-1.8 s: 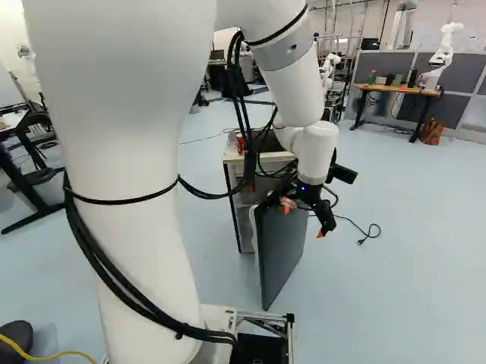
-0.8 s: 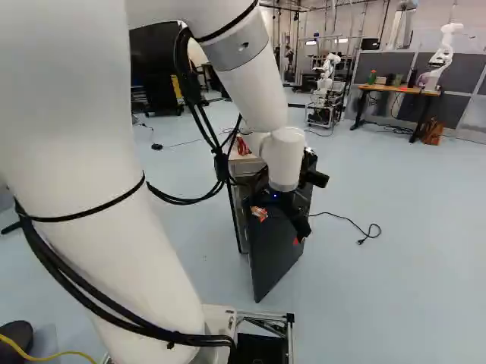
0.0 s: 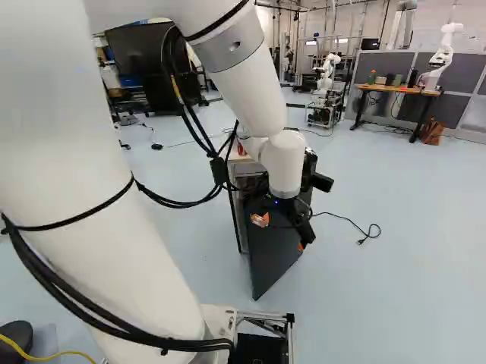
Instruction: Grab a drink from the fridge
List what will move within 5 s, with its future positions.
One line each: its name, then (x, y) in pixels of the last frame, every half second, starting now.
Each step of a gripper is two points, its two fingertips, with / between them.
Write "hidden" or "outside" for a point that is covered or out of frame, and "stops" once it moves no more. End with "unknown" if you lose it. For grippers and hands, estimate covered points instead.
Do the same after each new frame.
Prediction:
black mini fridge door: (278, 226) (278, 226) (278, 226) (276, 224) (274, 220) (272, 216) (271, 213) (270, 211) (270, 207) stops
robot gripper: (264, 221)/(299, 249) (269, 231)/(308, 253) (265, 230)/(307, 243) (258, 218)/(298, 220) (255, 211)/(293, 211) (251, 205)/(288, 202) (247, 200)/(282, 194) (243, 193)/(276, 187) (240, 190)/(272, 182) stops

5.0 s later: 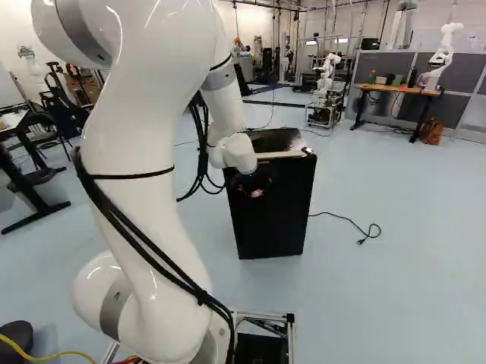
robot gripper: (240, 189)/(271, 180) (241, 184)/(271, 177) (241, 183)/(271, 175) (237, 183)/(259, 162) (234, 184)/(248, 149) (232, 169)/(252, 146) (230, 155)/(256, 143) (228, 144)/(259, 141) (230, 144)/(258, 142) (232, 143)/(253, 141) (234, 138)/(248, 137)

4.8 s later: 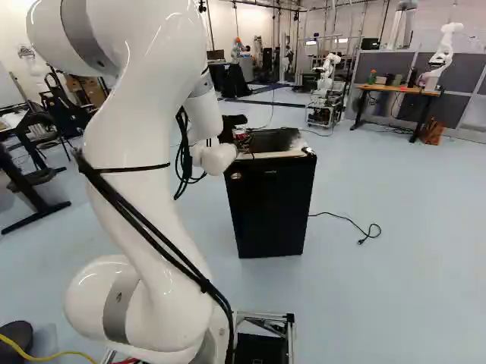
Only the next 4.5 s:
red soda can: (241, 140) (240, 134) (240, 129) (240, 125) (237, 129) (235, 133) (231, 147) (227, 161) (224, 171) (223, 174)
robot gripper: (235, 140)/(248, 140) (234, 135)/(248, 134) (234, 130)/(248, 129) (233, 127)/(247, 126) (230, 131)/(245, 130) (228, 135)/(243, 134) (224, 149)/(240, 148) (220, 162)/(236, 161) (216, 172)/(233, 171) (215, 176)/(232, 174)

